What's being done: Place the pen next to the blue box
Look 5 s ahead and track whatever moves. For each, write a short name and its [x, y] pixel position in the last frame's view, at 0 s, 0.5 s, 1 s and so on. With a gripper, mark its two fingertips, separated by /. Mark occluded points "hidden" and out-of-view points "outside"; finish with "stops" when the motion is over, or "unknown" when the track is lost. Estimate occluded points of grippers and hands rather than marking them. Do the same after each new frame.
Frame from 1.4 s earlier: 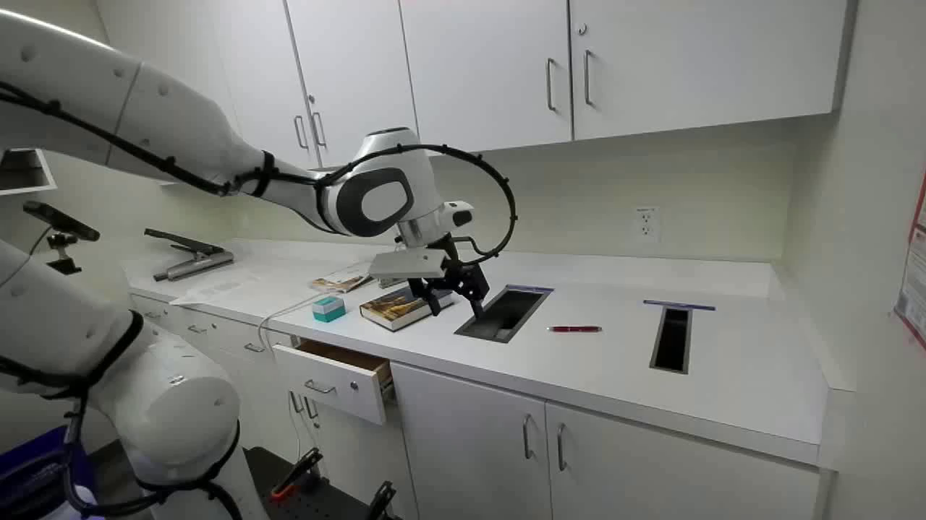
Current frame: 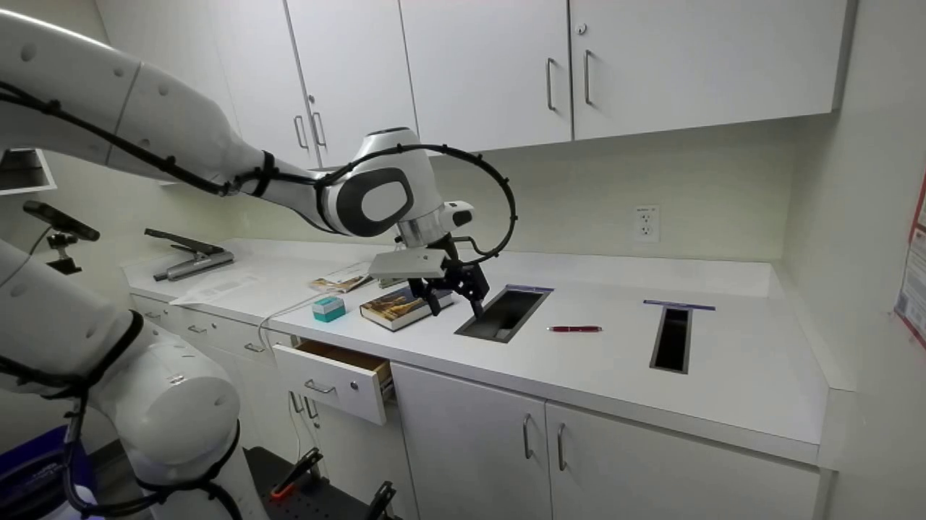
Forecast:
red pen: [576, 328] [576, 328] [576, 328] [576, 328] [576, 328] [576, 328] [576, 328] [576, 328] [576, 327] [576, 326] [572, 305]
gripper: [479, 314]/[440, 313] [479, 314]/[440, 313] [497, 292]/[467, 286] [522, 295]/[497, 283] [522, 291]/[502, 277] [540, 296]/[534, 278] [558, 312]/[556, 293] [562, 325]/[563, 308] [566, 337]/[567, 320] [569, 331]/[569, 325] [571, 313]/[570, 311]

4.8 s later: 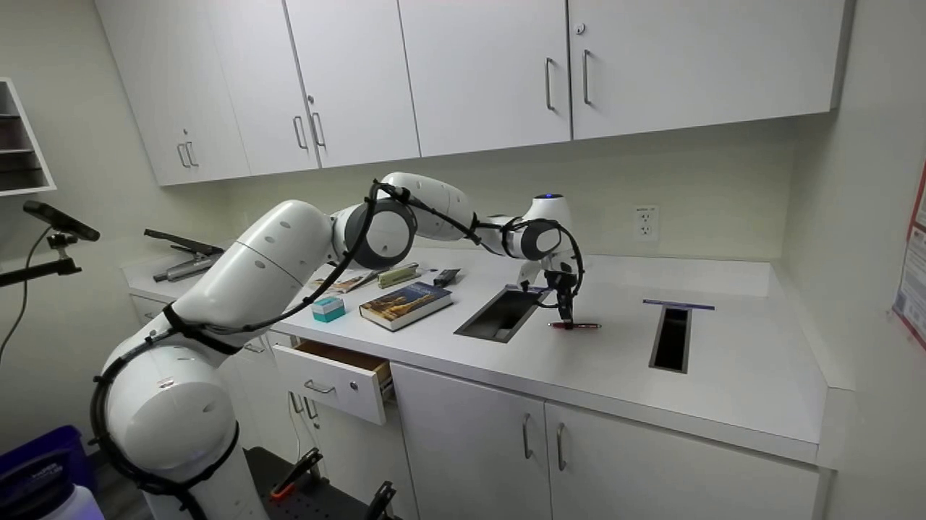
red pen: [576, 325] [562, 276] [503, 261] [492, 261] [436, 253] [383, 255] [374, 256] [365, 265] [358, 280] [357, 297] [354, 305]
gripper: [570, 328]/[570, 326] [559, 279]/[558, 276] [503, 264]/[500, 263] [495, 265]/[492, 263] [436, 256]/[432, 255] [380, 258]/[376, 257] [382, 259]/[378, 258] [366, 262]/[362, 262] [362, 285]/[358, 285] [361, 294]/[357, 294] [362, 282]/[345, 285]

